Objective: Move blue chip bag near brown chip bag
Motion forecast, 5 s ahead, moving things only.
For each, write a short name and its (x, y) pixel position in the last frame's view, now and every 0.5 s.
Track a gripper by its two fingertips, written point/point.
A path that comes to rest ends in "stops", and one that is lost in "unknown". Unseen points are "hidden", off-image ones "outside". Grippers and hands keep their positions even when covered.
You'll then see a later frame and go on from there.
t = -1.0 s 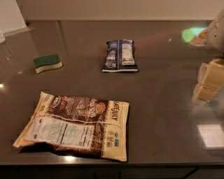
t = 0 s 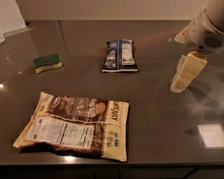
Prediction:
robot gripper: (175, 91)/(176, 39) (154, 79)/(162, 36) (134, 70)/(150, 34) (121, 66)/(144, 37) (112, 62)/(142, 42) (108, 61)/(141, 43) (107, 60)/(141, 44) (108, 60)/(140, 45) (109, 61)/(138, 48) (116, 59)/(132, 53) (121, 57)/(130, 53)

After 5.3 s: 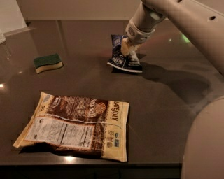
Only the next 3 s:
blue chip bag: (125, 54) (122, 53) (119, 51) (113, 59) (106, 69) (106, 76) (111, 84)
robot gripper: (125, 56)/(129, 53) (122, 55)/(127, 52) (120, 55)/(124, 51) (116, 62)/(120, 58) (109, 72)/(114, 68) (109, 79)/(113, 74) (111, 84)/(116, 77)

